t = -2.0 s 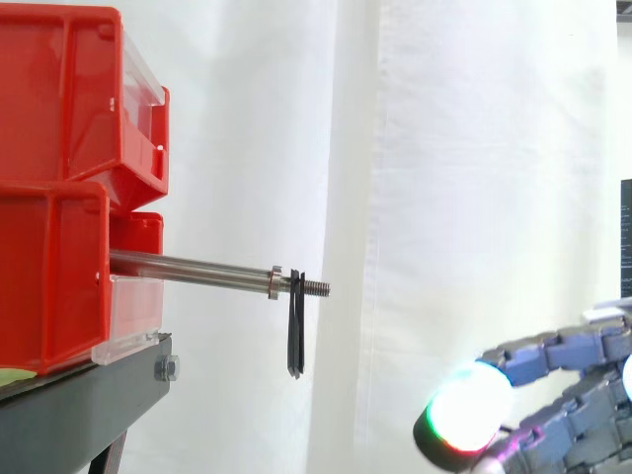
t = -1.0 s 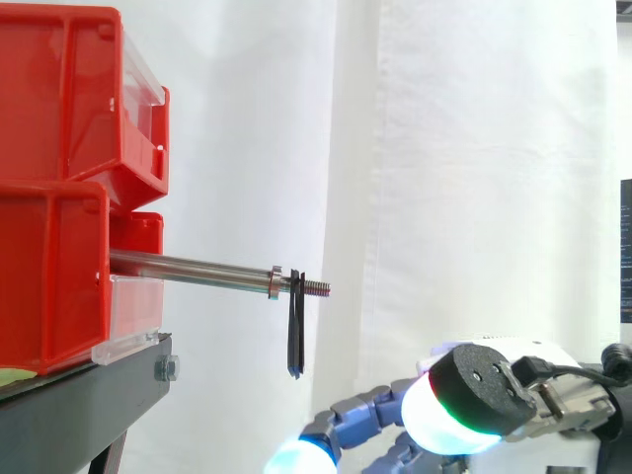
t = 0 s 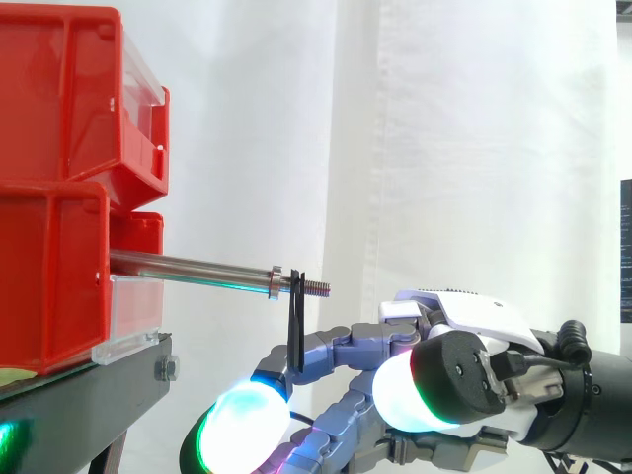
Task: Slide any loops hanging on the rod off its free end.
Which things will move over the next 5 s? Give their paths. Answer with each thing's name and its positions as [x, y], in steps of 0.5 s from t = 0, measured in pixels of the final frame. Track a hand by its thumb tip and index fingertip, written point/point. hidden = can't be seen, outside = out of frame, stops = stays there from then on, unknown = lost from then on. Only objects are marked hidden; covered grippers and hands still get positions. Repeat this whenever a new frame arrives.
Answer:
black rectangular loop: [292, 323] [292, 323] [292, 323] [291, 323] [289, 324] [287, 324] [296, 346] [316, 398] [354, 402] [394, 378] [427, 355]
black rectangular loop: [296, 324] [296, 324] [296, 324] [295, 324] [293, 325] [292, 325] [301, 346] [321, 398] [358, 402] [397, 377] [431, 355]
black rectangular loop: [301, 323] [301, 323] [301, 323] [301, 323] [301, 323] [300, 323] [309, 345] [329, 396] [364, 400] [402, 375] [436, 354]
threaded steel rod: [216, 275] [216, 275] [216, 275] [216, 275] [217, 275] [217, 275] [218, 284] [219, 306] [223, 302] [225, 293] [225, 293]
robot hand with glowing fingertips: [393, 399]/[249, 428] [371, 381]/[245, 409] [357, 353]/[249, 382] [343, 337]/[254, 366] [327, 344]/[261, 364] [314, 350]/[268, 364] [324, 371]/[279, 384] [345, 422]/[299, 431] [388, 420]/[342, 433] [430, 387]/[385, 405] [461, 355]/[418, 375]

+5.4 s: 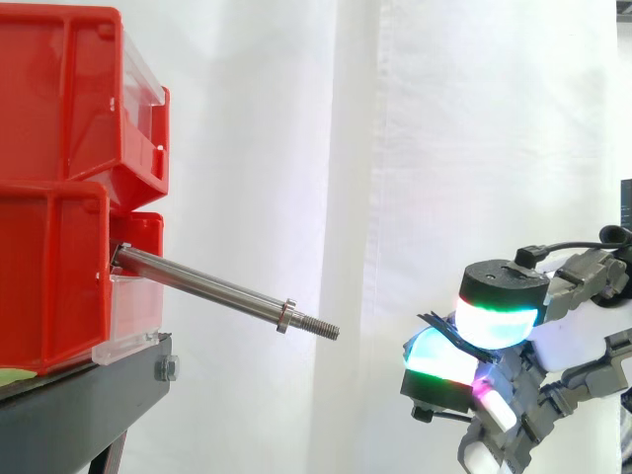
black rectangular loop: [454, 338] [456, 313] [449, 282] [448, 281] [450, 286] [449, 290] [446, 289] [447, 286] [446, 285] [475, 359] [453, 337]
black rectangular loop: [458, 337] [460, 312] [453, 281] [454, 280] [457, 287] [458, 295] [466, 323] [480, 362] [478, 382] [574, 425] hidden
black rectangular loop: [463, 337] [465, 312] [458, 282] [459, 280] [464, 287] [475, 306] [492, 338] [510, 345] hidden hidden hidden
robot hand with glowing fingertips: [486, 330]/[444, 352] [469, 280]/[443, 325] [458, 250]/[436, 295] [450, 252]/[436, 294] [448, 247]/[438, 298] [458, 254]/[437, 300] [470, 260]/[434, 298] [463, 252]/[433, 296] [475, 260]/[433, 295] [499, 336]/[461, 365] [478, 306]/[439, 344]

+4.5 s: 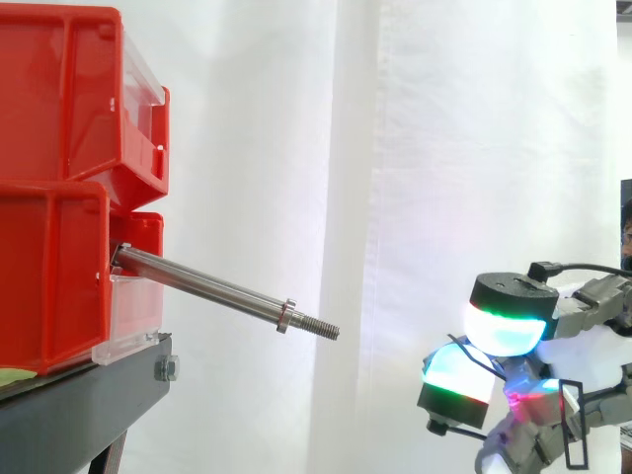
black rectangular loop: [475, 359] [453, 337] [441, 335] [434, 333] [436, 358] [434, 377] [436, 381] [454, 366] [485, 320] [497, 309] [487, 299]
robot hand with glowing fingertips: [499, 336]/[461, 365] [478, 306]/[439, 344] [453, 286]/[425, 339] [440, 284]/[417, 337] [437, 320]/[416, 359] [434, 328]/[413, 376] [435, 334]/[415, 379] [450, 332]/[429, 365] [475, 290]/[457, 322] [486, 280]/[474, 312] [478, 271]/[465, 302]

